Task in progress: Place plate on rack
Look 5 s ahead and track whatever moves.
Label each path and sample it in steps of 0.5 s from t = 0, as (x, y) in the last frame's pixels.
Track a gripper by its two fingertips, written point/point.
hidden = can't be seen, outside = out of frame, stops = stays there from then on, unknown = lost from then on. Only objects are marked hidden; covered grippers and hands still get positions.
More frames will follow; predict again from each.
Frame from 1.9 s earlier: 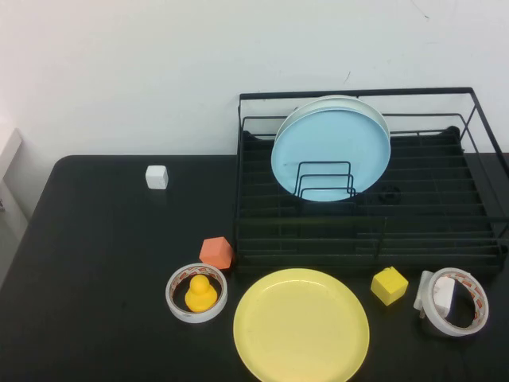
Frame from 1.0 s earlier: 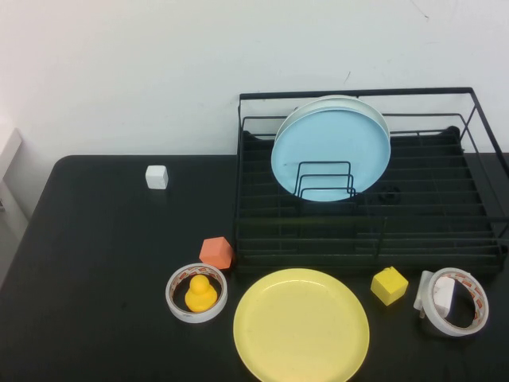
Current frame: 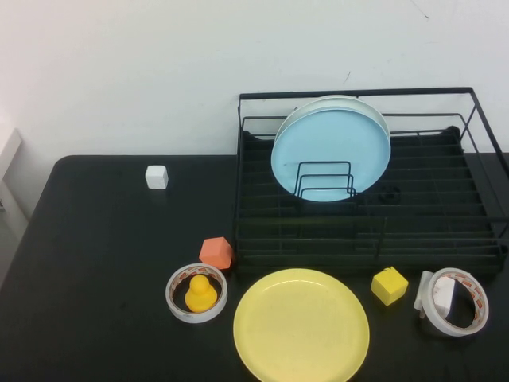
yellow plate: (301, 328) (301, 328) (301, 328) (301, 328) (301, 328) (306, 329) (319, 336) (349, 306) (383, 289) (382, 295) (380, 244)
robot's left gripper: outside (57, 262)/(57, 262) (200, 302)/(200, 302) (214, 338)/(255, 337) (230, 330)/(256, 323) (243, 334)/(246, 333) (257, 346)/(257, 346) (266, 293)/(267, 293) (282, 265)/(282, 265) (282, 265)/(283, 265) (251, 248)/(278, 258)
robot's right gripper: outside outside outside outside outside outside outside outside (501, 269)/outside (439, 286)/(451, 267) (426, 230)/(431, 224)

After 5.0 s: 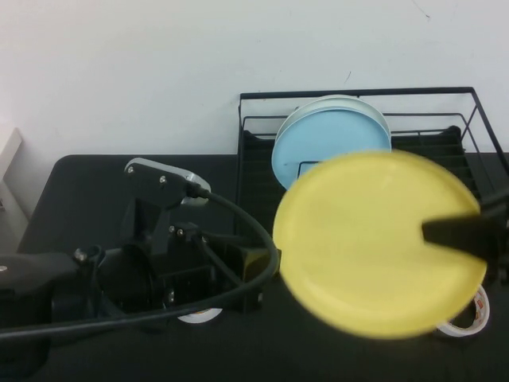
yellow plate: (380, 244) (369, 172) (358, 99) (348, 125) (338, 152) (328, 167) stops
robot's left gripper: (251, 248)/(278, 258) (178, 212)/(184, 212) (130, 304)/(130, 305) (160, 341)/(161, 342) (159, 341)/(159, 341) (158, 339)/(158, 339) (81, 316)/(81, 316) (8, 297)/(8, 297) (4, 296)/(4, 296) stops
robot's right gripper: (426, 230)/(431, 224) (409, 121)/(412, 112) (389, 79)/(391, 69) (367, 104)/(370, 96) (363, 113)/(366, 105) (363, 104)/(376, 85) (404, 42)/(406, 37) (482, 52)/(482, 50) outside outside outside

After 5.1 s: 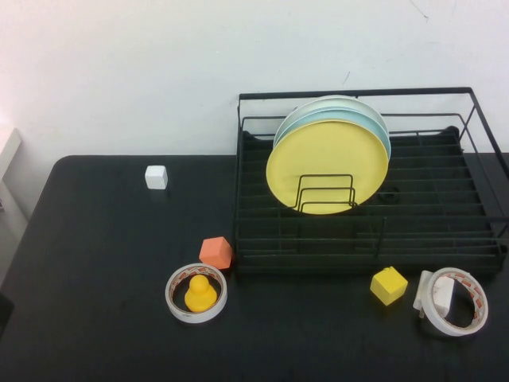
robot's left gripper: (4, 296)/(4, 296) (4, 296)/(4, 296) (4, 296)/(4, 296) (4, 296)/(4, 296) (4, 296)/(4, 296) (4, 296)/(4, 296) (20, 304)/(20, 304) outside outside outside outside

